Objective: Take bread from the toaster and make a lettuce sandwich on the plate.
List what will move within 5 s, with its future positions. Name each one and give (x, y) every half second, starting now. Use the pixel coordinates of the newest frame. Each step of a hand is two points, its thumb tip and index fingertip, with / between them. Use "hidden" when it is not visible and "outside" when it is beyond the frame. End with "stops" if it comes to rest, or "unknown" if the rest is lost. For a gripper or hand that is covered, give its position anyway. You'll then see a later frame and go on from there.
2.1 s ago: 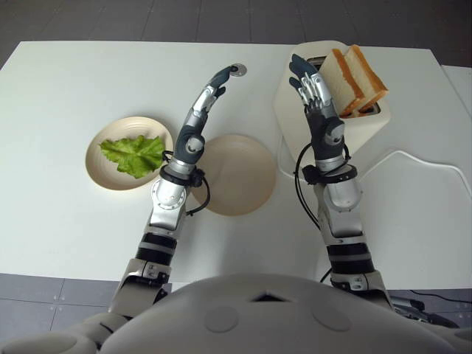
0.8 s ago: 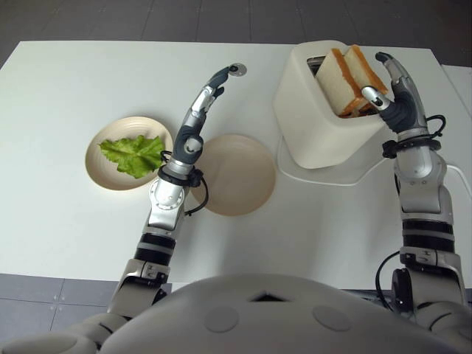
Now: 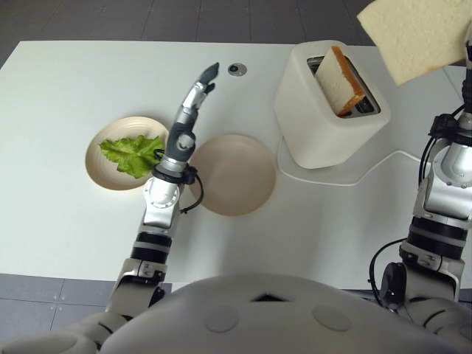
slice of white bread: (419, 31) (292, 112) (242, 174) (237, 177) stops
green lettuce leaf: (135, 155) (135, 155) (136, 158) (137, 163) (135, 161) (162, 161) (213, 161) (232, 171) stops
left robot hand: (186, 141)/(218, 63) (148, 137)/(129, 96) (145, 158)/(141, 127) (144, 157)/(145, 125) (146, 159)/(147, 126) (169, 162)/(178, 127) (213, 168)/(229, 127) (246, 199)/(255, 168) (229, 171)/(246, 115) stops
right robot hand: (469, 43)/(471, 18) (324, 100)/(330, 78) (253, 156)/(256, 143) (259, 153)/(248, 134) (277, 143)/(244, 113) (280, 141)/(244, 109) (284, 139)/(245, 104) (286, 141)/(245, 103) (366, 120)/(324, 1) (342, 112)/(344, 48) (341, 89)/(359, 58)

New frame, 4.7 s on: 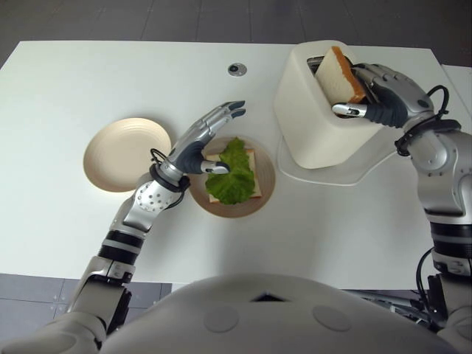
slice of white bread: (234, 176) (234, 176) (234, 176) (233, 176) (232, 175) (234, 170) (233, 167) (231, 165) (223, 134) (221, 121) (221, 119)
slice of white bread: (339, 82) (344, 72) (289, 118) (241, 159) (226, 178) (229, 171) (228, 167) (227, 164) (217, 134) (216, 117) (216, 115)
green lettuce leaf: (232, 173) (232, 173) (232, 173) (231, 174) (230, 176) (232, 170) (233, 167) (233, 163) (224, 133) (221, 121) (221, 120)
tan round plate: (232, 177) (232, 177) (232, 177) (231, 177) (230, 177) (234, 172) (232, 169) (231, 167) (222, 135) (220, 121) (220, 119)
left robot hand: (229, 169)/(245, 111) (231, 171)/(247, 113) (116, 159)/(187, 73) (58, 164)/(161, 69) (196, 224)/(250, 178) (217, 228)/(252, 189) (213, 246)/(240, 222) (209, 263)/(227, 256) (215, 203)/(223, 196) (177, 154)/(206, 102) (124, 138)/(174, 41)
right robot hand: (333, 108)/(352, 67) (347, 77)/(364, 52) (299, 112)/(309, 91) (255, 145)/(258, 128) (237, 160)/(235, 147) (248, 158)/(239, 153) (256, 207)/(245, 204) (264, 256)/(252, 255) (250, 194)/(243, 188) (250, 138)/(251, 115) (377, 110)/(333, 26)

